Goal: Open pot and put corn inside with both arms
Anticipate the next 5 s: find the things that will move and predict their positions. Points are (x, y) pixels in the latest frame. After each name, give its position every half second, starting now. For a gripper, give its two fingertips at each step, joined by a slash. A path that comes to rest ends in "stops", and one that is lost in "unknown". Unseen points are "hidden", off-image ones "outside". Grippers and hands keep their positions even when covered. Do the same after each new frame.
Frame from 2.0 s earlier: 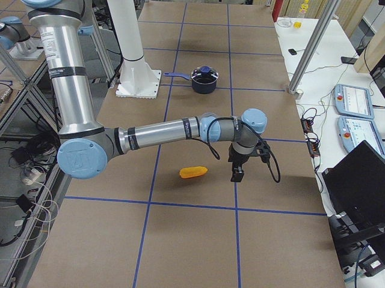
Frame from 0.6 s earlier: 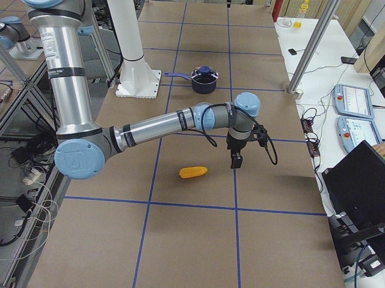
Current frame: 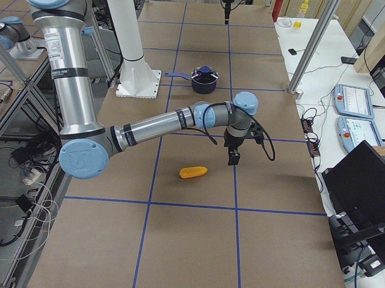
glass lid with blue knob: (205, 74) (205, 74) (205, 74) (205, 74) (205, 74) (205, 74) (205, 74) (205, 74) (209, 67) (216, 59) (223, 47)
robot's left gripper: (227, 19)/(226, 25) (222, 35)/(222, 41) (220, 49)/(220, 56) (216, 59)/(215, 67) (210, 64)/(209, 72) (208, 66)/(207, 74) (207, 68)/(206, 75) (206, 69)/(206, 75) (210, 65)/(209, 70) (218, 54)/(218, 59) (226, 40)/(226, 45)
robot's right gripper: (226, 147)/(230, 164) (222, 148)/(225, 165) (214, 152)/(217, 168) (211, 149)/(215, 166) (210, 147)/(213, 163) (209, 148)/(213, 164) (209, 148)/(213, 164) (209, 148)/(213, 164) (204, 151)/(208, 166) (195, 157)/(200, 171) (190, 165)/(195, 178)

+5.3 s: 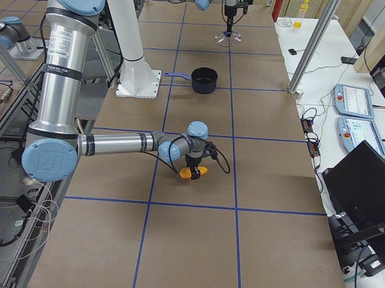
yellow corn cob: (193, 172) (193, 172) (192, 171) (193, 168) (200, 145) (201, 117) (203, 89) (203, 79) (203, 70) stops
glass lid with blue knob: (228, 38) (228, 38) (228, 37) (227, 37) (225, 37) (224, 38) (223, 38) (222, 40) (221, 42) stops
robot's left gripper: (229, 33)/(229, 38) (230, 31)/(229, 36) (229, 31)/(228, 36) (229, 31)/(228, 36) (227, 32)/(226, 37) (225, 34)/(224, 38) (225, 32)/(223, 36) (225, 35)/(223, 39) (224, 37)/(222, 41) stops
robot's right gripper: (189, 166)/(194, 179) (189, 168)/(193, 177) (189, 168)/(192, 175) (190, 166)/(193, 173) (200, 143)/(203, 149) (205, 114)/(208, 119) (201, 87)/(203, 92) (201, 71)/(202, 76) (201, 67)/(202, 73) stops

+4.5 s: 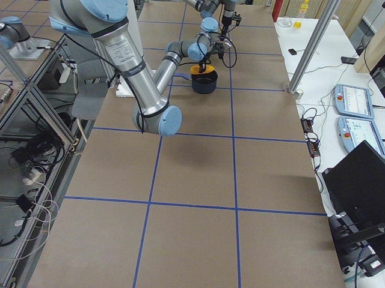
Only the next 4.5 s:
yellow corn cob: (202, 70) (201, 69) (201, 71) (202, 76) (204, 80) stops
robot's left gripper: (223, 38)/(221, 41) (224, 38)/(221, 42) (225, 36)/(222, 41) (228, 32)/(225, 37) (233, 23)/(231, 28) (235, 12)/(233, 17) (235, 2)/(232, 8) outside/(227, 3) outside/(224, 4) outside/(222, 4)
robot's right gripper: (200, 67)/(201, 73) (199, 67)/(200, 72) (201, 67)/(202, 72) (204, 67)/(205, 74) (209, 64)/(211, 76) (232, 78)/(234, 91) (237, 102)/(240, 115) (242, 116)/(246, 129) (243, 128)/(246, 145) (230, 149)/(232, 167)

